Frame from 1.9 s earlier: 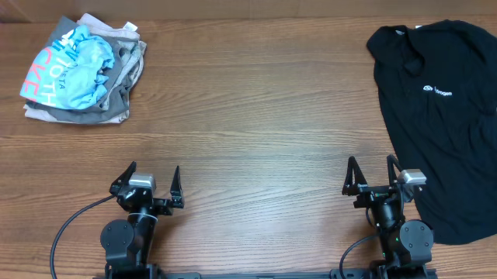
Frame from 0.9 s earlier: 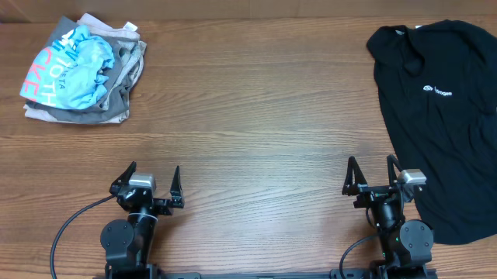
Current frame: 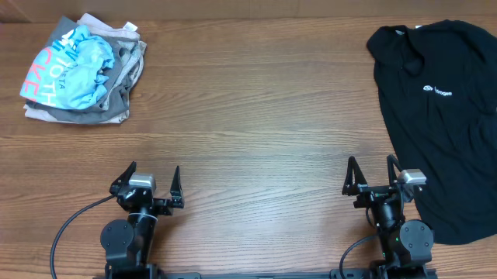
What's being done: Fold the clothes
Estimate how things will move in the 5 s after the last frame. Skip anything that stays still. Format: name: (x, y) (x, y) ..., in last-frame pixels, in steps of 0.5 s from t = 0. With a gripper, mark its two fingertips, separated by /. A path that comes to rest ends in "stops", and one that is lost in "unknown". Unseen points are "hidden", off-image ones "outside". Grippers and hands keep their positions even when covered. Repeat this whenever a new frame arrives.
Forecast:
black polo shirt with white logo: (441, 130) (441, 130) (441, 130) (441, 130) (441, 130) (441, 130) (441, 130) (441, 130) (441, 130) (441, 130) (430, 130)
robot's left gripper: (136, 164)/(177, 167) (136, 164)/(177, 167) (136, 164)/(177, 167) (136, 162)/(177, 166) (140, 150)/(182, 160) (141, 119)/(183, 132) (149, 83)/(186, 94) (189, 86)/(217, 96) (215, 91)/(246, 108) (211, 91)/(244, 108) (212, 83)/(245, 100)
robot's right gripper: (351, 160)/(389, 158) (351, 160)/(390, 158) (351, 160)/(389, 158) (350, 160)/(388, 158) (354, 155)/(393, 148) (358, 102)/(403, 100) (356, 46)/(393, 52) (402, 53)/(434, 70) (401, 61)/(428, 74) (403, 63)/(419, 74) (412, 65)/(412, 65)

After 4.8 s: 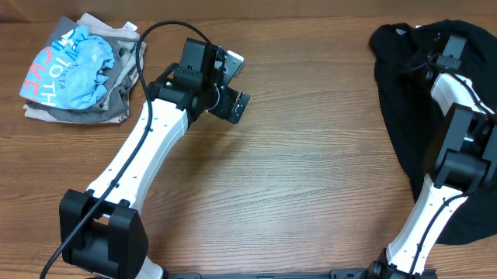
black polo shirt with white logo: (441, 130) (414, 129) (376, 132) (317, 153) (280, 151) (271, 132) stops
robot's left gripper: (211, 86)/(244, 103) (208, 70)/(243, 85) (146, 59)/(189, 63) (105, 71)/(148, 66) (93, 67)/(139, 60) (87, 72)/(134, 64) (133, 101)/(173, 99) (157, 139)/(195, 139) (201, 149)/(235, 157) (208, 161)/(235, 169) (221, 159)/(221, 159)
robot's right gripper: (413, 65)/(413, 65) (398, 45)/(398, 45) (293, 70)/(293, 70) (226, 123)/(226, 123) (211, 97)/(211, 97) (213, 55)/(246, 40) (270, 101)/(312, 84) (313, 125)/(363, 122) (313, 137)/(361, 136) (305, 135)/(350, 134) (303, 129)/(348, 129)

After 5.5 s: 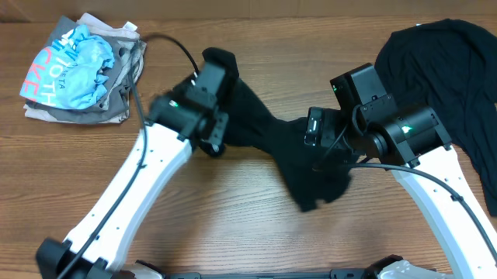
black polo shirt with white logo: (266, 130) (229, 143) (229, 143) (229, 143) (229, 143) (232, 138) (238, 132) (244, 130) (244, 154) (244, 164) (243, 162)
robot's left gripper: (195, 118)/(195, 118) (174, 90)/(174, 90) (180, 83)/(180, 83) (184, 82)/(184, 82) (185, 83)/(185, 83) (180, 91)/(180, 91) (171, 93)/(171, 93) (149, 98)/(149, 98) (123, 115)/(123, 115) (150, 110)/(150, 110) (177, 102)/(177, 102)
robot's right gripper: (314, 137)/(359, 140) (301, 163)/(343, 160) (242, 198)/(271, 181) (254, 179)/(272, 168) (252, 184)/(261, 177) (273, 174)/(274, 174) (319, 137)/(319, 137) (346, 137)/(346, 137) (366, 174)/(367, 174) (355, 139)/(355, 139) (331, 117)/(336, 118)

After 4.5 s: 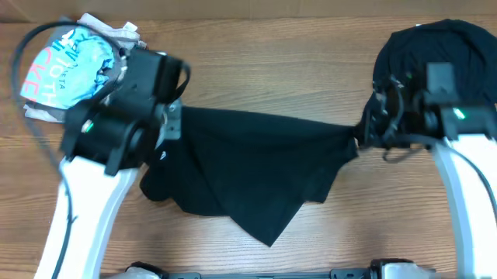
black polo shirt with white logo: (244, 164) (243, 162) (242, 160) (242, 158) (242, 158) (242, 158) (242, 158) (242, 158) (242, 154) (244, 148) (244, 147)
robot's left gripper: (150, 110)/(150, 110) (177, 102)/(177, 102) (183, 99)/(183, 99) (186, 90)/(186, 90) stops
robot's right gripper: (355, 139)/(355, 139) (331, 117)/(336, 118) (322, 141)/(335, 142) (307, 167)/(321, 161) (298, 171)/(309, 162) (290, 165)/(300, 154) (293, 168)/(302, 158) (299, 163)/(299, 163) (305, 150)/(305, 150) (319, 123)/(319, 123) (315, 126)/(322, 123)

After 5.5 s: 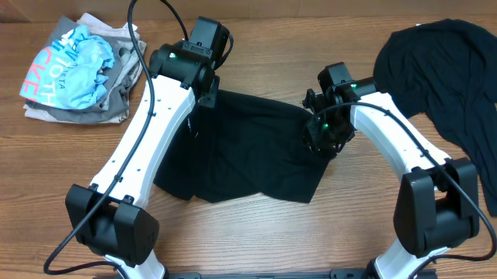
black polo shirt with white logo: (244, 147) (244, 147) (244, 145) (253, 144) (278, 146) (287, 147) (287, 147) (286, 146) (282, 116) (252, 148) (237, 168)
robot's left gripper: (188, 91)/(188, 91) (188, 91)/(188, 91) (188, 91)/(188, 91) (175, 79)/(181, 80) (169, 94)/(186, 98) (223, 125)/(244, 138) (235, 135)/(251, 152) (233, 144)/(234, 145) (155, 40)/(155, 40) (26, 60)/(26, 60) outside
robot's right gripper: (308, 150)/(325, 144) (309, 145)/(314, 143) (322, 133)/(322, 133) (358, 89)/(358, 89) (401, 91)/(401, 91) (400, 92)/(400, 92) (400, 92)/(400, 92) (399, 93)/(400, 93) (425, 82)/(426, 82) outside (492, 144)/(492, 144)

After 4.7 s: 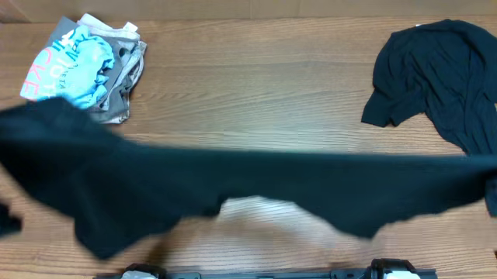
black polo shirt with white logo: (233, 183) (240, 159) (247, 134) (253, 115) (249, 120) (244, 130) stops
robot's left gripper: outside (40, 64)/(41, 64) (156, 30)/(156, 30) outside (166, 43)/(166, 43) (154, 82)/(154, 82) (161, 92)/(161, 92) (156, 109)/(170, 111) (113, 66)/(149, 65) (130, 112)/(165, 111) (180, 205)/(204, 203)
robot's right gripper: outside (437, 98)/(438, 98) (365, 59)/(365, 59) (359, 33)/(359, 33) (356, 65)/(357, 65) (356, 95)/(356, 95) (356, 104)/(356, 105) (348, 112)/(366, 115) (380, 91)/(404, 94) (408, 152)/(434, 161) (370, 169)/(393, 180)

